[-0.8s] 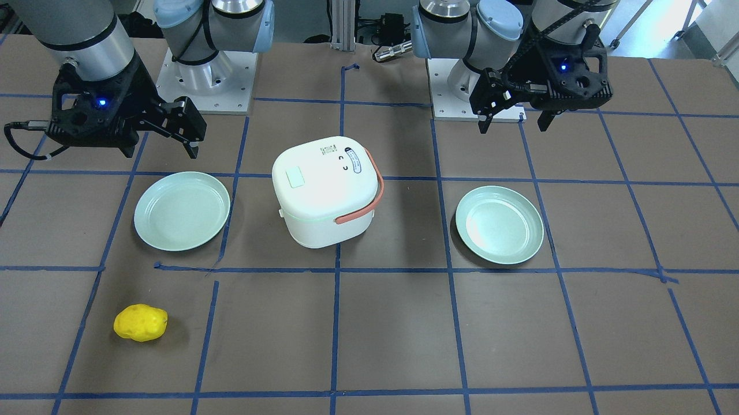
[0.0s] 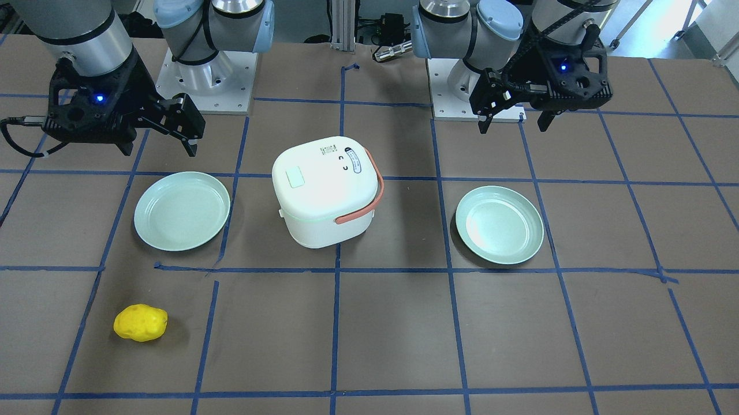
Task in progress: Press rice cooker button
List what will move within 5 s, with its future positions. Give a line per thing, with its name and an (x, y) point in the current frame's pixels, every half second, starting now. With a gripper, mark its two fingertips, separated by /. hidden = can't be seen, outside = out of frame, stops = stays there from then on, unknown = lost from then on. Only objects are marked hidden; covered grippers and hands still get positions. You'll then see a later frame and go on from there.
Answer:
robot's right gripper: (191, 152)/(132, 150) (194, 149)/(134, 148) (196, 148)/(137, 146) (227, 151)/(187, 152) (261, 163)/(249, 164) (279, 175)/(268, 177) (289, 186)/(280, 188) (290, 185)/(285, 186) (293, 182)/(291, 183) stops

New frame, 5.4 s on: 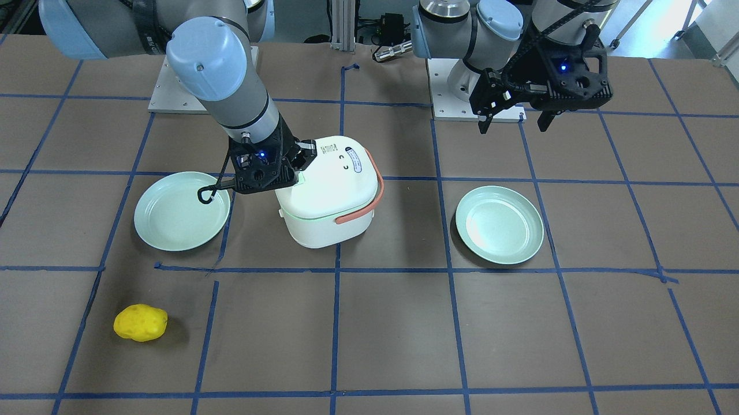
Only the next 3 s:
white rice cooker lid: (327, 174) (351, 148) (367, 131) stops
robot's right gripper: (295, 178)/(293, 179) (296, 156)/(286, 156) (294, 134)/(243, 135) (233, 148)/(172, 146) (178, 163)/(115, 159) (167, 171)/(102, 164) (167, 171)/(103, 164)

